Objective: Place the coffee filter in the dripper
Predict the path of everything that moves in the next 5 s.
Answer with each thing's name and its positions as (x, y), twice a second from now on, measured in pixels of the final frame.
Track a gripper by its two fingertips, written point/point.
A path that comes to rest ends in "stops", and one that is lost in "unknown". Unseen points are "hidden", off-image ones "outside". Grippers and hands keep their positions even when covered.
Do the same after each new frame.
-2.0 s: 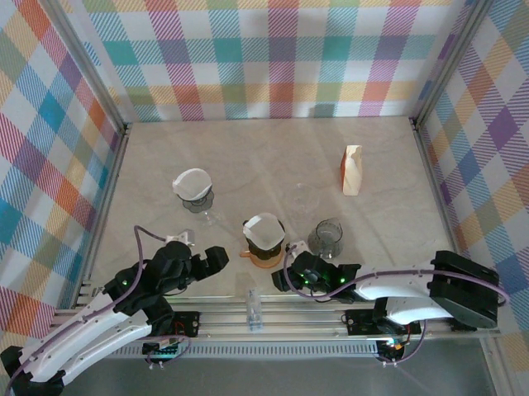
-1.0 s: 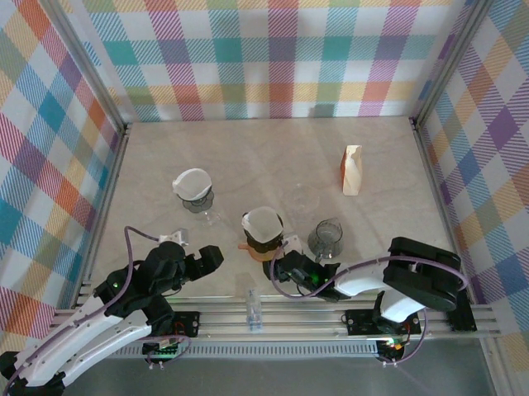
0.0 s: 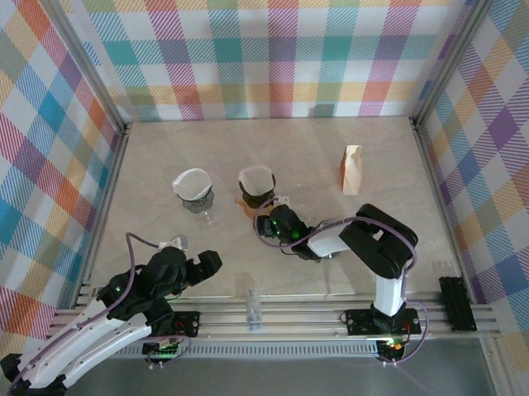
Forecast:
grey glass pitcher: (326, 239) (326, 239) (326, 239) (325, 239) (324, 239) (318, 240) (292, 248) (280, 251) stops
robot's left gripper: (197, 271)/(219, 259) (199, 270)/(221, 258) (203, 261)/(227, 251) (203, 255)/(229, 246) (203, 256)/(229, 247) (203, 256)/(229, 247) (203, 257)/(229, 247) (201, 258)/(227, 248) (199, 262)/(225, 251) stops
robot's right gripper: (258, 217)/(274, 216) (255, 213)/(272, 211) (262, 227)/(280, 225) (314, 216)/(335, 219) (334, 227)/(346, 230) (338, 232)/(338, 232) (304, 235)/(305, 235) (285, 240)/(290, 238) (299, 220)/(315, 218) (313, 198)/(327, 202) (316, 200)/(317, 200)

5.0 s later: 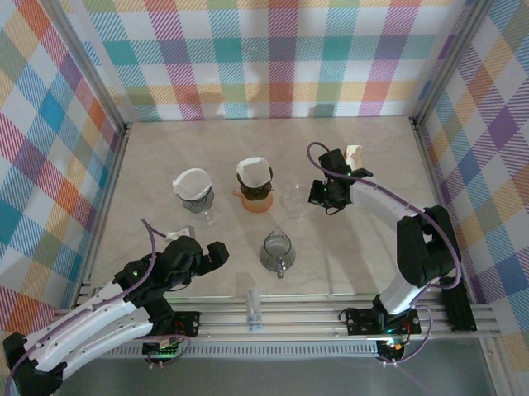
clear dripper: (298, 200) (312, 204) (291, 217) (284, 224) (278, 231) stops
robot's right gripper: (316, 200)/(317, 200) (325, 201)/(325, 201) (305, 214)/(305, 214) (293, 226)/(293, 226) (290, 227)/(299, 227) (301, 212)/(319, 212) (337, 174)/(349, 176) (342, 164)/(353, 166) (343, 161)/(350, 162) (347, 163)/(348, 163) (351, 159)/(352, 159)

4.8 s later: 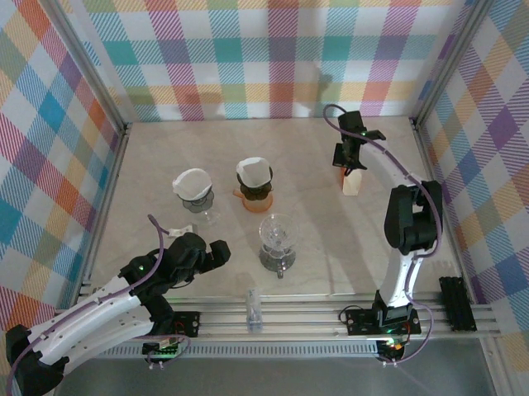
white paper coffee filter: (352, 169) (350, 176) (327, 191) (313, 210) (299, 225) (288, 223) (281, 229) stops
robot's left gripper: (198, 259)/(224, 249) (198, 259)/(224, 249) (197, 255)/(224, 245) (204, 249)/(231, 242) (211, 247)/(238, 241) (211, 247)/(239, 242) (212, 248)/(239, 242) (215, 244)/(242, 239) (240, 222)/(266, 218) (252, 227)/(263, 226) (253, 232)/(262, 231)
robot's right gripper: (348, 161)/(349, 161) (351, 167)/(351, 167) (325, 191)/(326, 191) (313, 209)/(313, 209) (294, 221)/(295, 221) (278, 223)/(278, 222) (275, 233)/(275, 233) (269, 227)/(285, 219) (290, 225)/(310, 218) (295, 224)/(314, 219) (298, 225)/(302, 224)

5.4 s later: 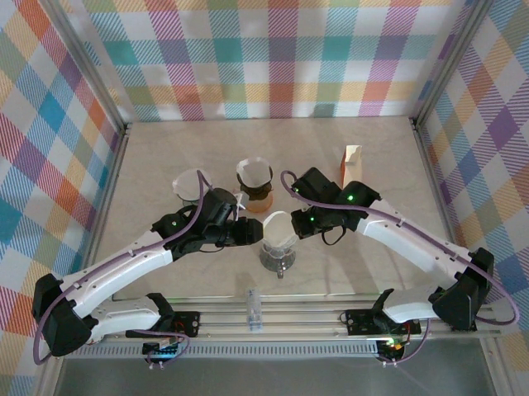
robot's right gripper: (297, 227)/(300, 226) (297, 227)/(300, 226) (289, 230)/(307, 223) (283, 234)/(305, 226) (282, 237)/(304, 228) (281, 238)/(302, 229) (281, 238)/(302, 228) stops

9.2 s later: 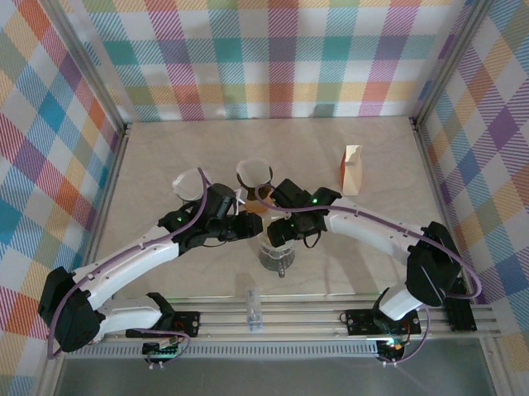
robot's right gripper: (276, 239)/(299, 230) (276, 238)/(299, 230) (279, 231)/(304, 224) (287, 233)/(308, 228) (287, 230)/(304, 227) (290, 230)/(299, 228) (279, 231)/(302, 225) (275, 236)/(298, 229) (275, 234)/(299, 226) (289, 221)/(315, 214) (292, 224)/(312, 219)

